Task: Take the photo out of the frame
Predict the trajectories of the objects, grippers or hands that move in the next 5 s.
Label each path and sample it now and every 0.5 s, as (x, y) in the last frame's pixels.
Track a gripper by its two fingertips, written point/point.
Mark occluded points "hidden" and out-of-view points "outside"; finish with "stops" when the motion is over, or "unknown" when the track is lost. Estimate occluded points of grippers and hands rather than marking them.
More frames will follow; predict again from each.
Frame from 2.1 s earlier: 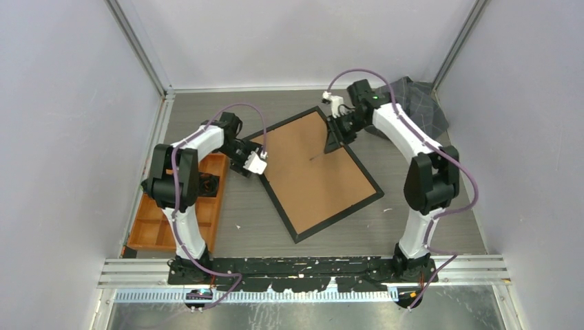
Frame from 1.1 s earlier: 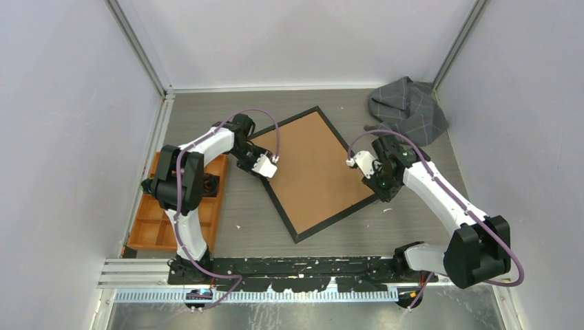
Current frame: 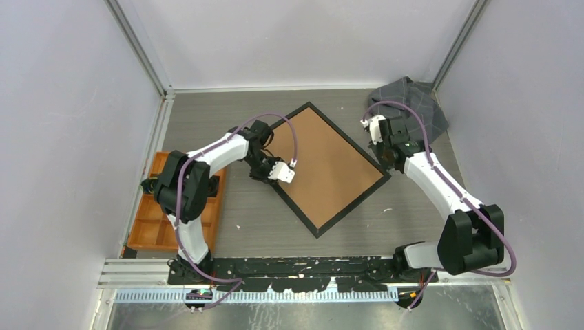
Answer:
thin screwdriver: (383, 164) (373, 138) (338, 136) (324, 124) (303, 138) (292, 150) (289, 158) (288, 163) stops
robot's left gripper: (271, 176)/(268, 183) (265, 149)/(263, 168) (259, 144)/(257, 170) (259, 151)/(250, 175) (260, 146)/(252, 165) (267, 157)/(259, 172) (264, 162)/(259, 171) (262, 159)/(257, 168) (262, 161)/(258, 169) stops
robot's right gripper: (386, 163)/(390, 161) (368, 134)/(372, 133) (338, 135)/(341, 135) (323, 122)/(325, 122) (294, 144)/(296, 143) (291, 152)/(293, 151) (291, 164)/(293, 163) stops

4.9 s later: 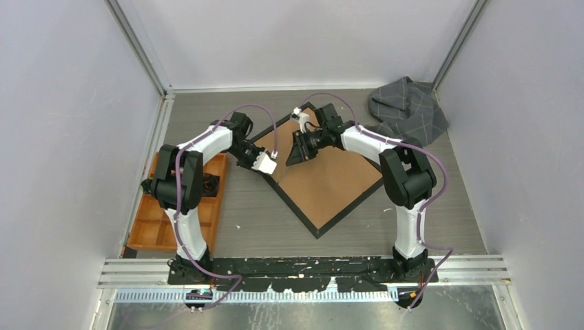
black picture frame with brown backing: (316, 168) (316, 169) (316, 170) (316, 170) (317, 170) (324, 172) (333, 173) stops
thin screwdriver: (288, 164) (287, 167) (295, 165) (308, 162) (311, 163) (315, 164) (320, 166) (317, 172) (313, 175) stops
robot's left gripper: (262, 164)/(258, 170) (260, 167)/(258, 171) (258, 168)/(258, 172) (258, 170)/(258, 172) (259, 174)/(259, 175) (272, 176)/(272, 177) (272, 187)/(269, 195) (272, 172)/(269, 182) (275, 169)/(270, 179) stops
robot's right gripper: (287, 165)/(289, 164) (285, 167)/(287, 166) (289, 180)/(291, 178) (309, 159)/(311, 158) (306, 163)/(308, 163) (317, 158)/(319, 158) (320, 165)/(322, 164) (315, 172)/(316, 171) (311, 174)/(313, 174) stops

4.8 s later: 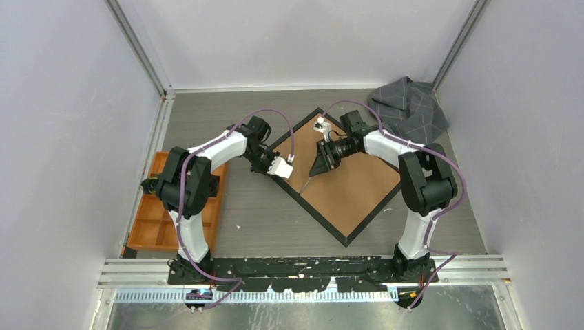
thin screwdriver: (311, 175) (304, 177) (302, 178) (303, 179) (301, 181) (307, 183) (308, 153) (291, 142) (288, 140) (288, 145) (287, 149)
robot's left gripper: (274, 171)/(272, 176) (274, 172)/(272, 176) (274, 172)/(273, 176) (274, 172)/(273, 176) (274, 171)/(274, 176) (274, 171)/(274, 175) (265, 157)/(265, 168) (262, 157)/(260, 168) (263, 150)/(261, 161) (257, 152)/(255, 162) (258, 167)/(255, 176)
robot's right gripper: (309, 175)/(311, 174) (301, 176)/(303, 173) (298, 179)/(299, 176) (299, 177)/(300, 174) (294, 182)/(296, 179) (301, 182)/(302, 179) (305, 151)/(308, 150) (287, 140)/(289, 141) (283, 139)/(285, 140) (281, 143)/(283, 143) (282, 147)/(284, 147)

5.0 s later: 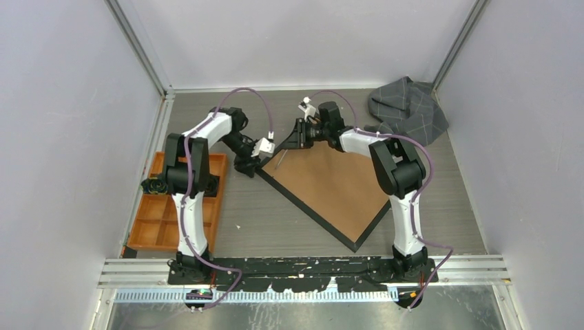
thin screwdriver: (287, 149) (288, 153) (287, 154) (285, 156) (284, 158) (282, 161) (281, 164) (275, 170) (273, 175) (289, 182) (326, 181)
robot's left gripper: (258, 168)/(255, 177) (259, 168)/(258, 178) (259, 169)/(258, 176) (259, 169)/(258, 175) (259, 172)/(258, 179) (257, 177)/(257, 183) (255, 178)/(257, 183) (255, 178)/(257, 183) (254, 178)/(256, 184) (253, 175)/(256, 180) (247, 157)/(252, 165)
robot's right gripper: (282, 147)/(284, 147) (285, 152)/(286, 152) (283, 153)/(285, 153) (281, 156)/(283, 156) (277, 160)/(279, 159) (276, 163)/(278, 163) (275, 166)/(276, 164) (267, 171)/(268, 168) (258, 177)/(260, 172) (277, 181)/(279, 178) (334, 139)/(336, 136)

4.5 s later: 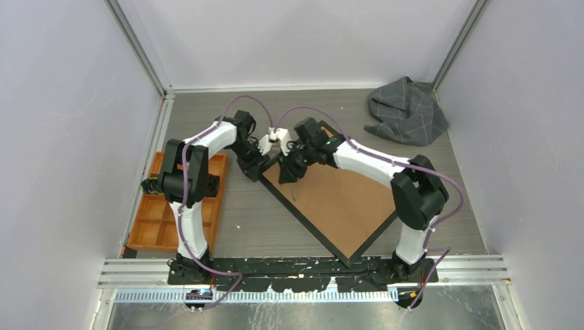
black picture frame with brown backing: (335, 189) (335, 188) (336, 187) (336, 187) (336, 187) (329, 185) (313, 180) (309, 180) (309, 180) (311, 178) (324, 176)
thin screwdriver: (290, 182) (328, 181) (367, 180) (398, 187) (398, 206) (394, 193) (388, 160) (389, 141) (399, 139) (404, 138) (418, 137)
robot's left gripper: (253, 173)/(256, 179) (247, 156)/(252, 164) (285, 134)/(290, 142) (289, 143)/(293, 148) (289, 145)/(291, 148) (282, 145)/(285, 147) (260, 146)/(264, 148) (258, 127)/(269, 145) (285, 199)/(274, 222) (288, 207)/(284, 216) (303, 210)/(302, 214)
robot's right gripper: (280, 181)/(282, 178) (336, 137)/(339, 135) (382, 132)/(387, 131) (389, 179)/(393, 177) (389, 216)/(392, 212) (386, 189)/(390, 187) (375, 153)/(379, 152) (387, 124)/(391, 123) (395, 126)/(400, 126) (396, 127)/(401, 127) (415, 126)/(420, 127)

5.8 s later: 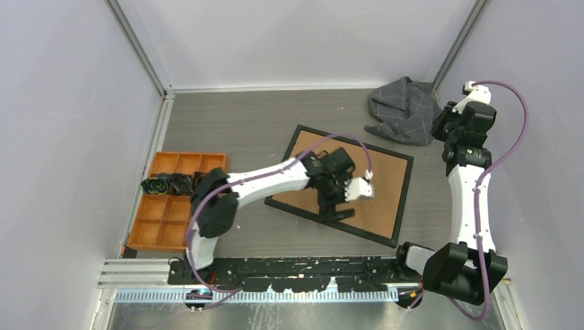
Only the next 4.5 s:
robot's left gripper: (333, 198)/(334, 223) (309, 106)/(324, 128) (283, 108)/(299, 125) (277, 117)/(294, 133) (285, 109)/(303, 124) (285, 114)/(302, 128) (274, 117)/(291, 131) (281, 115)/(299, 128) stops
robot's right gripper: (436, 122)/(442, 124) (433, 126)/(438, 127) (430, 127)/(434, 129) (427, 128)/(432, 129) stops

